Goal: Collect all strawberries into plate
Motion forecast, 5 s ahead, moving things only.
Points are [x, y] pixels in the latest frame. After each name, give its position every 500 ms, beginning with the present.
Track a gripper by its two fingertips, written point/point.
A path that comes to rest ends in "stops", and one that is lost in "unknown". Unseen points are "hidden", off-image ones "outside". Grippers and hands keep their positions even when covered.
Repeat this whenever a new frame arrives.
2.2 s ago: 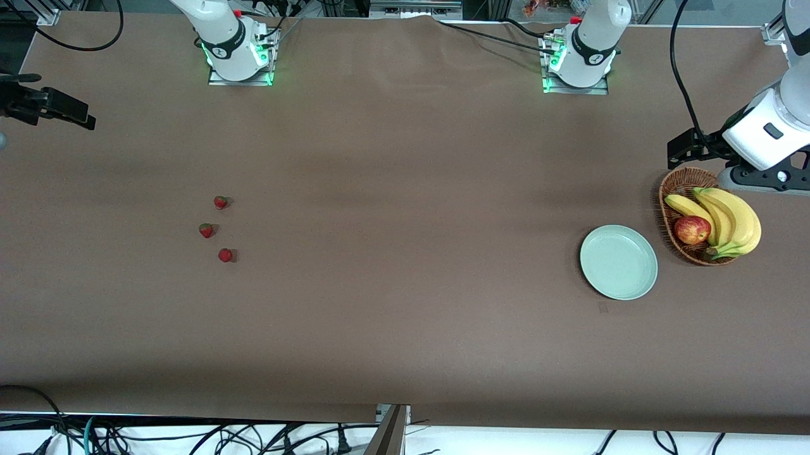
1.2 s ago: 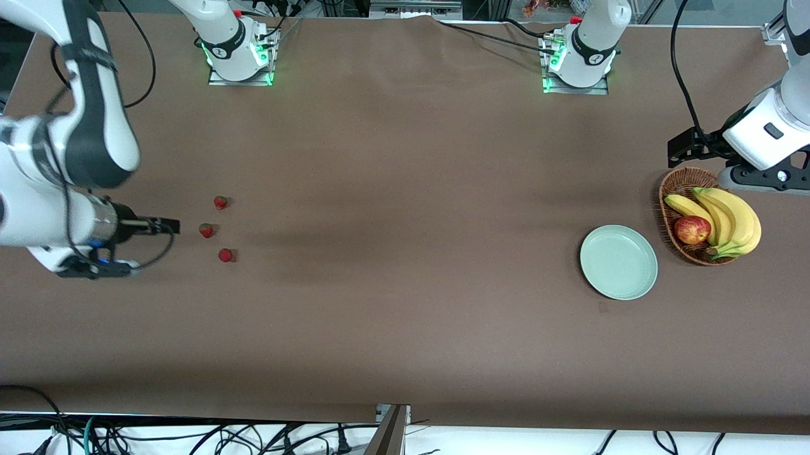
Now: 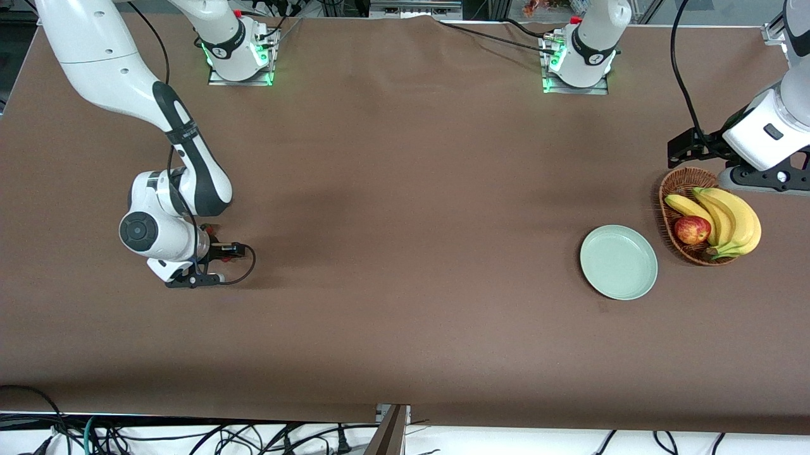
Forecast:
red strawberry: [225, 255] [298, 247] [371, 238] [405, 232] [433, 228] [440, 222] [440, 222] hidden hidden hidden hidden
robot's left gripper: [670, 163]/[723, 168] [670, 163]/[723, 168] [670, 163]/[723, 168] [670, 163]/[723, 168] [669, 163]/[722, 168] [656, 169]/[707, 175] [565, 189]/[609, 194] [470, 217]/[506, 214] [432, 228]/[465, 225] [427, 225]/[455, 223] [437, 225]/[448, 225]
robot's right gripper: [212, 255]/[238, 254] [239, 261]/[251, 260] [356, 243]/[368, 243] [428, 223]/[439, 224] [414, 230]/[438, 235] [292, 256]/[330, 258] [192, 255]/[229, 254] [185, 247]/[220, 246] [187, 236]/[220, 234] [191, 233]/[213, 231] [194, 234]/[206, 233]

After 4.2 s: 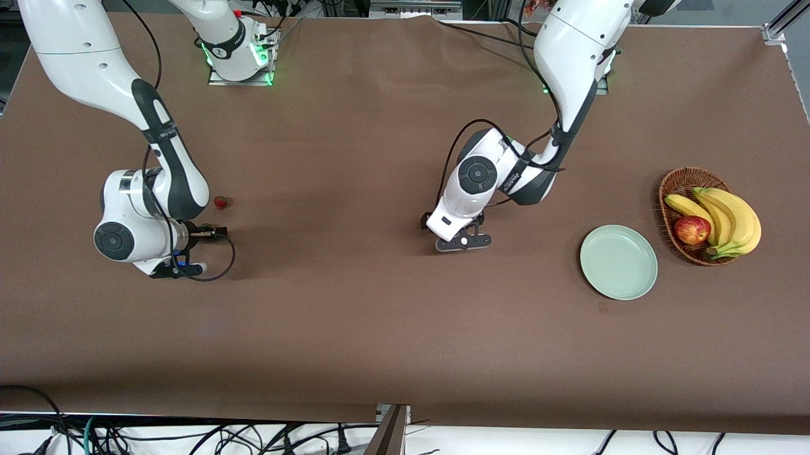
red strawberry: hidden hidden hidden hidden hidden [427, 231] [474, 223] [487, 230] stops
robot's left gripper: [431, 228]/[463, 225] [430, 225]/[450, 223] [450, 229]/[461, 228] [543, 249]/[556, 252] [604, 254]/[615, 260] [605, 250]/[630, 266] [610, 248]/[642, 268] [624, 235]/[657, 256] [624, 234]/[657, 256] [598, 233]/[631, 251] [502, 228]/[535, 234]
robot's right gripper: [188, 235]/[220, 233] [194, 232]/[208, 231] [202, 240]/[213, 239] [265, 247]/[276, 247] [341, 246]/[352, 248] [431, 231]/[441, 234] [463, 221]/[479, 223] [383, 241]/[418, 249] [278, 240]/[316, 242] [211, 236]/[247, 233] [214, 213]/[247, 210]

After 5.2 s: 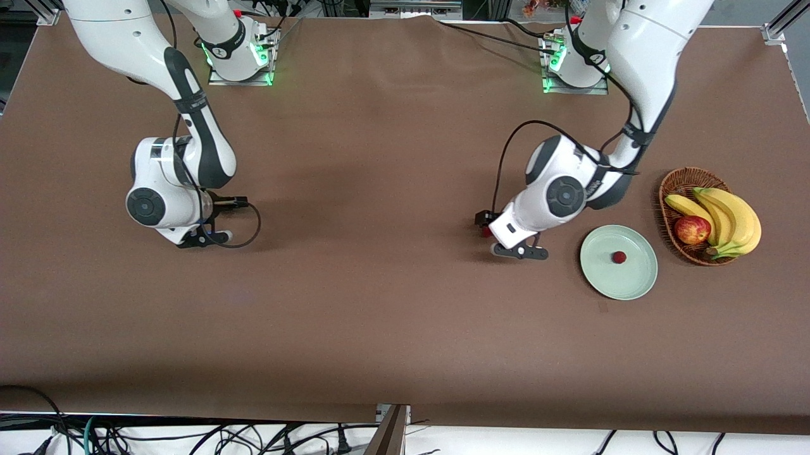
red strawberry: [487, 230] hidden hidden hidden hidden hidden hidden hidden [609, 238] stops
red strawberry: hidden [220, 202] [219, 203] [245, 222] [328, 242] [417, 242] [454, 245] [460, 253] [459, 258] hidden hidden
robot's left gripper: [482, 224]/[514, 228] [475, 226]/[504, 230] [486, 233]/[497, 234] [550, 240]/[562, 244] [603, 246]/[614, 252] [601, 247]/[621, 260] [599, 242]/[632, 262] [576, 234]/[610, 250] [517, 227]/[552, 235] [455, 232]/[488, 234] [435, 233]/[468, 233]
robot's right gripper: [209, 208]/[241, 204] [198, 202]/[228, 198] [208, 201]/[222, 199] [223, 225]/[234, 224] [322, 241]/[332, 242] [421, 242]/[432, 245] [456, 234]/[467, 236] [423, 245]/[455, 251] [326, 250]/[363, 253] [225, 238]/[266, 237] [114, 196]/[162, 196]

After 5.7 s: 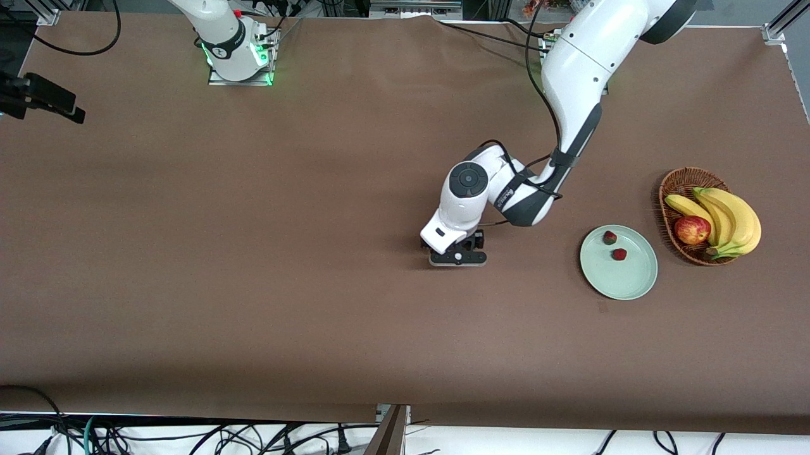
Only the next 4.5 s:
robot's left gripper: [433, 250]/[466, 250] [444, 258]/[477, 258] [451, 262]/[468, 262] [484, 266]/[496, 267] [554, 263]/[566, 268] [603, 258]/[613, 265] [599, 253]/[629, 271] [635, 223]/[680, 243] [697, 196]/[750, 206] [693, 178]/[743, 181]
robot's right gripper: [27, 115]/[82, 119] [42, 104]/[96, 107] [50, 106]/[104, 108] [50, 111]/[104, 115] [52, 115]/[106, 118] [51, 118]/[105, 121] stops

